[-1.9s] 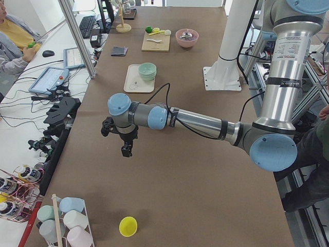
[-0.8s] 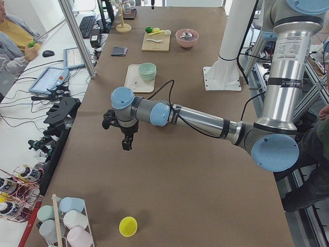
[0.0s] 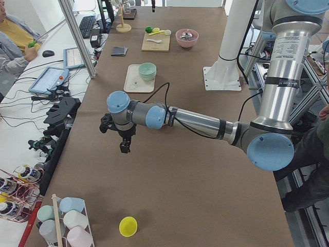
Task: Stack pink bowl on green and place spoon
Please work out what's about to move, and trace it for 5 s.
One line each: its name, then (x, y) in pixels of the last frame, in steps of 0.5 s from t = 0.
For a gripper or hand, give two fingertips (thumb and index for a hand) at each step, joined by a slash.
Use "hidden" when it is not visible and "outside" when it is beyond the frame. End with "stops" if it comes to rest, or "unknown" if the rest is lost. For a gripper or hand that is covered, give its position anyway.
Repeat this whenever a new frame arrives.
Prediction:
small pink bowl: hidden (159, 118) (159, 118) (159, 118) (159, 114) (158, 97) (156, 83) (153, 74) (150, 65) (148, 65) (147, 68)
left gripper: (124, 153)/(127, 152) (127, 146)/(130, 145) (136, 140)/(139, 139) (147, 134)/(150, 133) (156, 125)/(158, 124) (153, 108)/(156, 106) (150, 93)/(153, 91) (149, 83)/(151, 82) (147, 73)/(149, 72) (145, 71)/(147, 69) (143, 72)/(145, 70)
right gripper: (153, 12)/(154, 12) (154, 15)/(155, 14) (154, 18)/(155, 17) (153, 21)/(154, 20) (152, 24)/(153, 23) (150, 27)/(151, 26) (149, 31)/(151, 30) (151, 35)/(152, 34) (152, 39)/(153, 38) (153, 41)/(154, 40) (154, 42)/(155, 41)
standing person's left hand: (320, 114)/(320, 118) (320, 114)/(320, 118) (320, 114)/(320, 118) (320, 114)/(320, 118) (320, 114)/(320, 118) (320, 114)/(320, 118) (319, 114)/(319, 119) (316, 117)/(317, 121) (313, 119)/(314, 123) (301, 111)/(303, 115) (285, 97)/(287, 101)

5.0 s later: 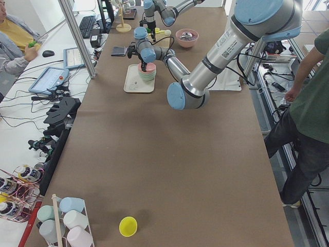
white spoon: (155, 41) (150, 47) (146, 53) (141, 59) (143, 66) stops
left gripper: (143, 72)/(145, 70) (140, 84)/(143, 83) (137, 97)/(140, 96) (134, 109)/(137, 108) (134, 110)/(137, 110) (132, 118)/(135, 117) (131, 136)/(134, 135) (130, 160)/(133, 159) (129, 169)/(133, 168) (129, 171)/(133, 170) (130, 173)/(133, 172)
right gripper: (154, 42)/(155, 41) (149, 48)/(150, 47) (144, 54)/(145, 53) (139, 60)/(141, 59) (141, 64)/(144, 62) (141, 38)/(145, 36) (144, 21)/(147, 19) (149, 11)/(151, 10) stops
standing person's right hand: outside outside outside (324, 103)/(321, 105) (319, 99)/(316, 101) (321, 101)/(318, 103) stops

